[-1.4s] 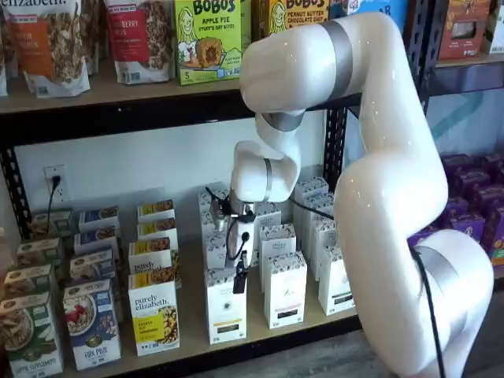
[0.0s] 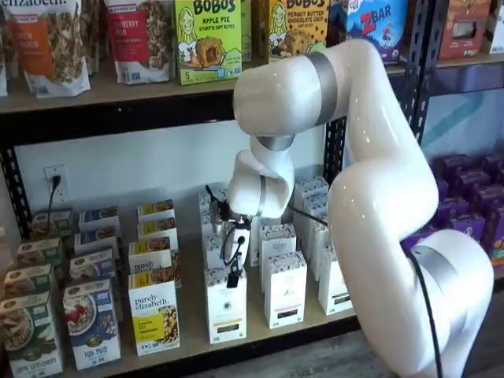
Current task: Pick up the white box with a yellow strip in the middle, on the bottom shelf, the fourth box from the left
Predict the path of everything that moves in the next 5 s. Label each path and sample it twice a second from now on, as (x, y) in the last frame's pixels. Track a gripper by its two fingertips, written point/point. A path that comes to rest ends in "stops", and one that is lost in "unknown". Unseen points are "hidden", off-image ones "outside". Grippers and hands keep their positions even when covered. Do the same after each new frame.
gripper: (232, 285)/(226, 260) (233, 282)/(227, 259) (232, 286)/(225, 263) (231, 291)/(224, 268) (231, 293)/(224, 270) (232, 293)/(225, 270) (231, 295)/(225, 271) (231, 294)/(226, 274) (230, 295)/(225, 276) stops

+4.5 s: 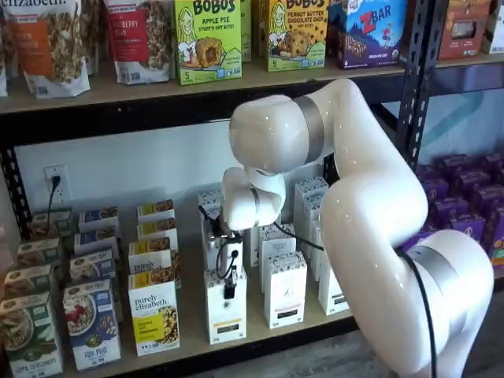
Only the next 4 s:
white box with yellow strip: (226, 306) (226, 308) (227, 311) (230, 316) (233, 321) (238, 325) (248, 324) (254, 313) (261, 300)
gripper: (229, 294)/(225, 279) (229, 294)/(225, 280) (230, 298)/(226, 283) (233, 302)/(229, 286) (237, 309)/(233, 293) (243, 313)/(238, 296) (253, 310)/(248, 292) (260, 296)/(253, 279) (266, 280)/(259, 263)

